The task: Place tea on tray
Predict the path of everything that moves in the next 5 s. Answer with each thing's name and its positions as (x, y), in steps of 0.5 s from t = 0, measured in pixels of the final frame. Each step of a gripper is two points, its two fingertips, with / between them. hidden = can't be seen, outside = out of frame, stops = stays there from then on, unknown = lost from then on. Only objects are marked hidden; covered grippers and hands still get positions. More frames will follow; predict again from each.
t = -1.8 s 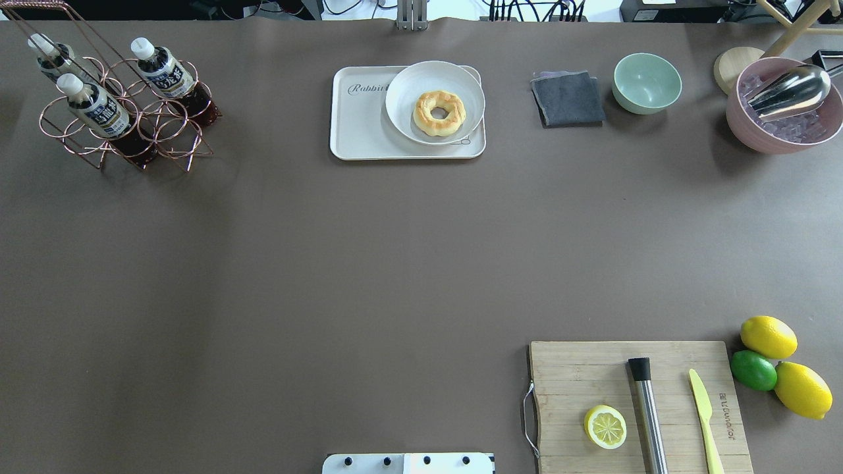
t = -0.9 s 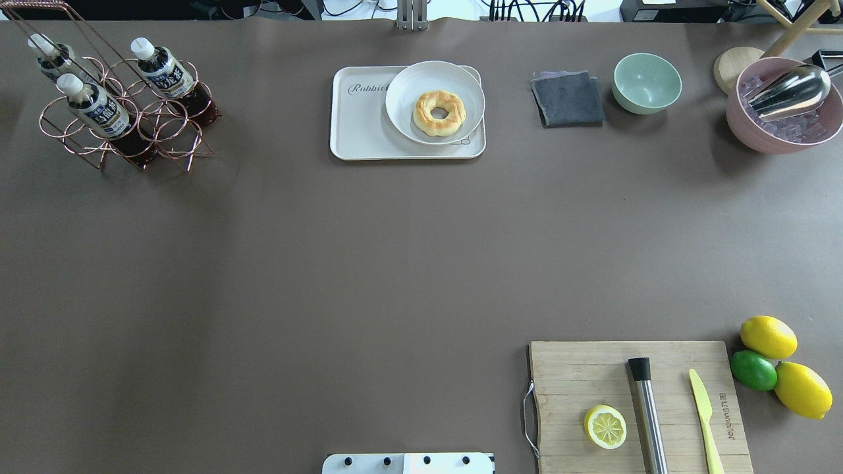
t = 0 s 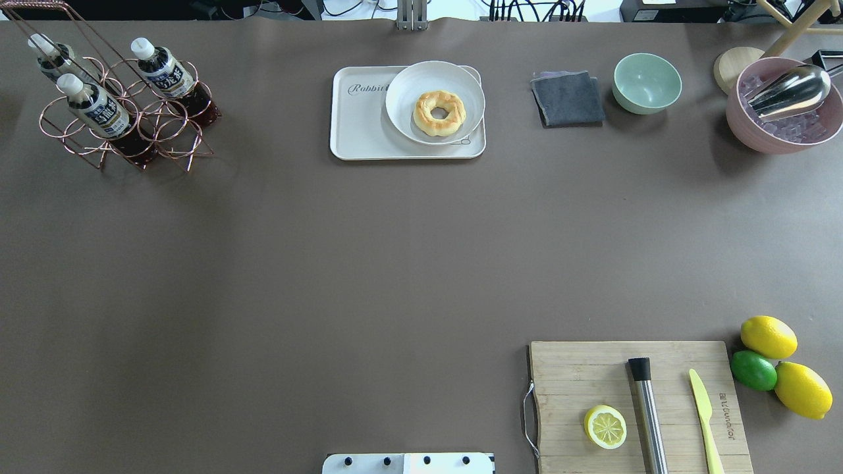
robot's left gripper: outside outside outside outside/(43, 105) outside/(43, 91) (25, 88)/(76, 92) (57, 89)/(108, 96) (67, 81)/(114, 92) (65, 82)/(109, 94) (71, 81)/(108, 91) (71, 79)/(101, 88)
robot's right gripper: outside outside (808, 135)/outside (694, 139)/(739, 117) (665, 144)/(709, 123) stops

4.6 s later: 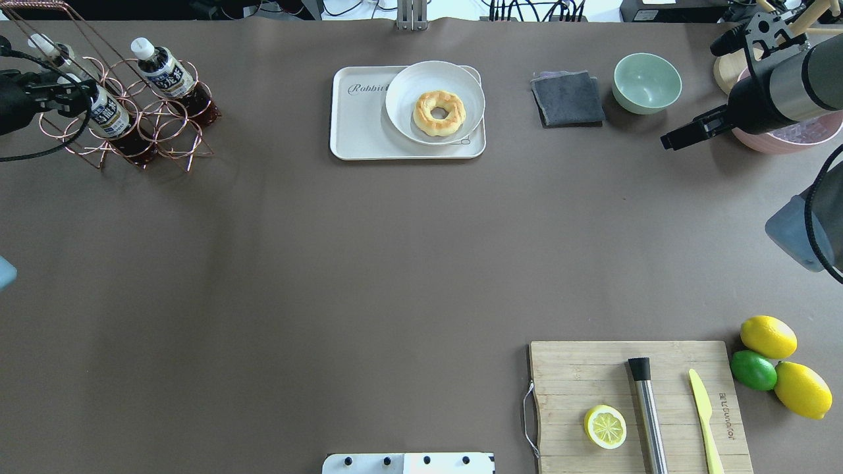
dark tea bottle with white cap: (109, 121) (109, 121) (108, 120) (96, 105) (81, 90) (53, 75) (79, 87) (193, 125) (318, 179) (384, 223) (396, 238)
robot's left gripper: (73, 80)/(105, 89) (71, 80)/(101, 88) (76, 80)/(97, 86) (63, 66)/(83, 71) (41, 47)/(61, 52) outside/(12, 21) (17, 22)/(37, 28) (158, 63)/(175, 71) (302, 138)/(322, 148) (373, 187)/(393, 197) (387, 206)/(406, 217)
robot's right gripper: (664, 143)/(708, 122) (664, 143)/(708, 122) (665, 143)/(709, 122) (665, 143)/(709, 122) (666, 144)/(710, 123) (665, 144)/(709, 122) (660, 140)/(704, 117) (636, 141)/(676, 114) (594, 139)/(631, 108) (565, 151)/(602, 117) (562, 154)/(599, 119)

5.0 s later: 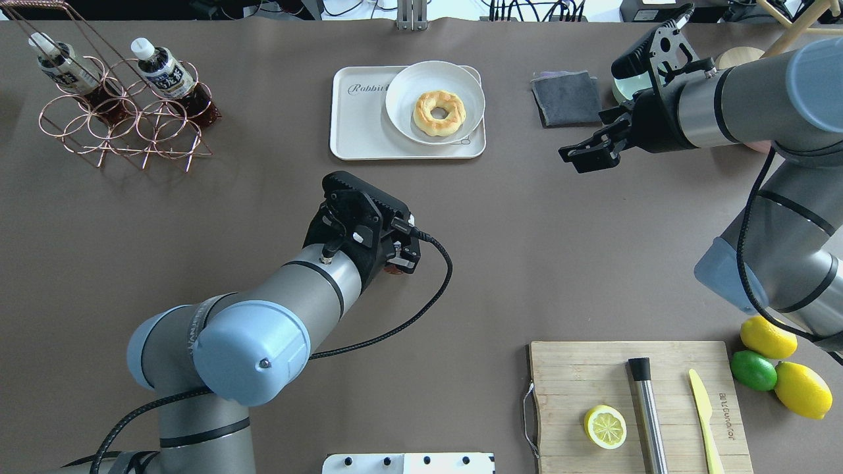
dark tea bottle with white cap: (396, 238) (398, 240) (398, 240) (398, 240) (398, 240) (398, 240) (398, 240) (398, 240) (392, 236) (384, 230) (376, 224)
robot's left gripper: (387, 207)/(406, 217) (391, 210)/(410, 220) (388, 208)/(412, 222) (349, 179)/(403, 208) (232, 137)/(280, 161) (120, 158)/(159, 174) (83, 169)/(121, 183) stops
robot's right gripper: (562, 154)/(599, 119) (561, 154)/(598, 120) (561, 155)/(598, 120) (543, 152)/(580, 117) (471, 167)/(512, 133) (393, 208)/(440, 174) (372, 230)/(421, 196) (374, 228)/(422, 197) (372, 229)/(417, 200) (378, 221)/(405, 204) (360, 199)/(379, 187)

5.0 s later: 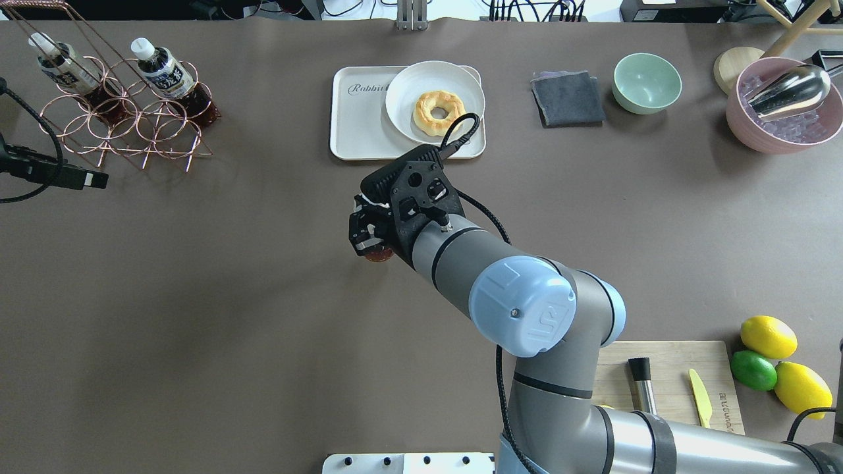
dark tea bottle with white cap: (375, 224) (362, 159) (348, 111) (348, 88) stops
robot's left gripper: (79, 167)/(116, 182) (56, 167)/(95, 179) outside/(3, 155) outside outside outside outside outside outside outside outside
robot's right gripper: (360, 198)/(379, 186) (345, 124)/(366, 114) (322, 74)/(342, 66) (321, 53)/(340, 46) (328, 53)/(346, 47) (317, 50)/(353, 39) (362, 48)/(413, 40) (543, 80)/(594, 81) (741, 146)/(792, 135) outside outside

